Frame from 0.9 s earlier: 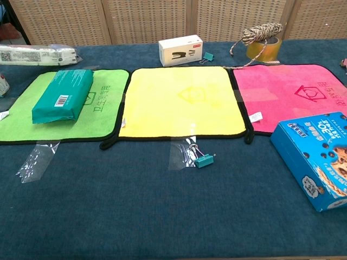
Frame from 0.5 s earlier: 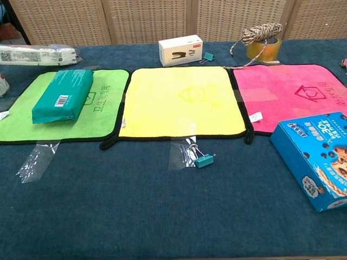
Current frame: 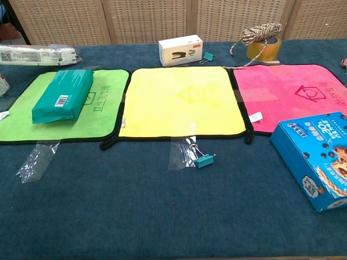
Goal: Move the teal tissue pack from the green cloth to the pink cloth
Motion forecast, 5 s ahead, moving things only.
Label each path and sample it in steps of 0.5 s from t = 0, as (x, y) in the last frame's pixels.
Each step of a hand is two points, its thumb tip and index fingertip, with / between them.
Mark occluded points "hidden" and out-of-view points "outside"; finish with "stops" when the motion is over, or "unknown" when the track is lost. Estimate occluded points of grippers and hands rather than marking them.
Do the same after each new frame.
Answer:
teal tissue pack: (64, 96) (64, 96) (64, 96) (78, 97) (107, 99) (137, 100) (165, 101) (174, 101) stops
left robot hand: outside (5, 85)/(9, 55) (41, 88)/(41, 64) (75, 87)/(74, 67) (109, 86)/(105, 66) (143, 86)/(137, 67) (173, 87)/(166, 65) (175, 79)/(170, 51) (81, 69)/(88, 17) outside outside

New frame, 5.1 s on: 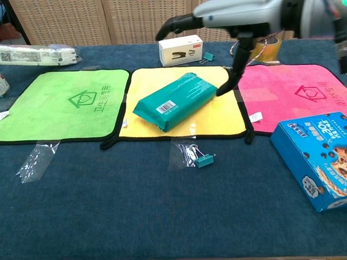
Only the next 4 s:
teal tissue pack: (176, 101) (176, 101) (183, 100) (214, 88) (245, 80) (272, 79) (284, 79) stops
right robot hand: (217, 95)/(157, 40) (177, 123)/(128, 80) (181, 133)/(139, 101) (225, 125)/(189, 101) (266, 120)/(231, 98) (300, 118)/(264, 98) (309, 110)/(270, 85) outside outside

